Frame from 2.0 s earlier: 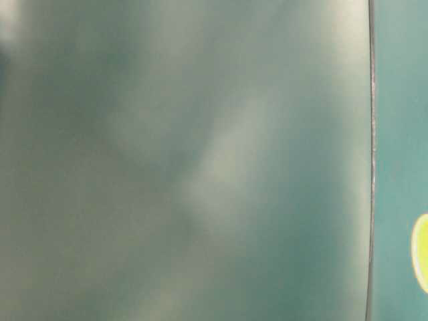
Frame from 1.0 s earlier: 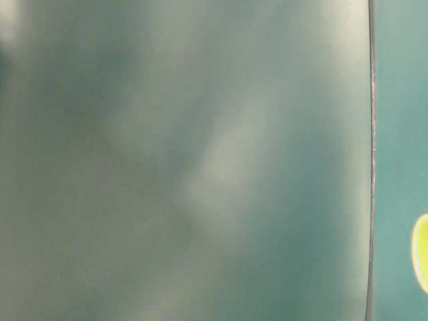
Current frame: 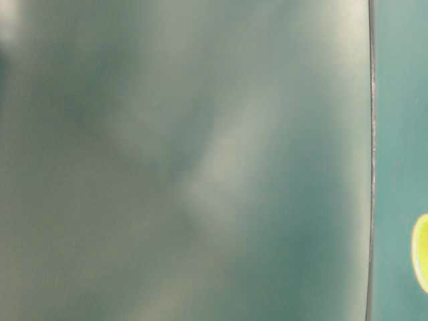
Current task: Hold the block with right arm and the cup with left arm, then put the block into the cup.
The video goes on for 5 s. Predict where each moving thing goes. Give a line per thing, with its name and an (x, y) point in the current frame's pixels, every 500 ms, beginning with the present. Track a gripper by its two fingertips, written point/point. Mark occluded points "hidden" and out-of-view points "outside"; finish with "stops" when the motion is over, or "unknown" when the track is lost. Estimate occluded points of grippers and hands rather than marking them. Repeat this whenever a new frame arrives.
yellow-orange plastic cup: (423, 253) (423, 253) (423, 253) (422, 247) (424, 242) (416, 224) (404, 202) (393, 181) (389, 176) (373, 158) (355, 144)
left gripper: outside outside outside outside outside outside outside (419, 177)/(391, 183) (413, 172)/(386, 178) (392, 152)/(367, 161) (370, 134)/(350, 146)

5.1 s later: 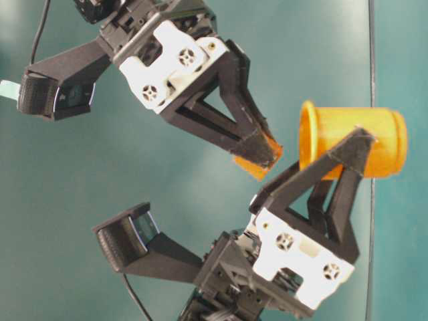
yellow-orange plastic cup: (351, 141) (358, 146) stops
left gripper: (366, 131)/(346, 144) (372, 138)/(352, 148) stops

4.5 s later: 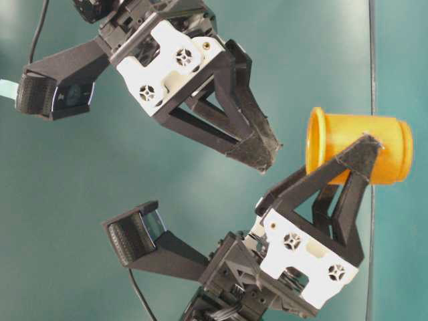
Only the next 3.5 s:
right gripper: (267, 169)/(276, 148) (270, 165)/(279, 146) (274, 162)/(282, 143) (278, 158)/(284, 139) (281, 153)/(286, 134) (284, 148)/(288, 129) (277, 154)/(281, 134) (265, 164)/(272, 144)

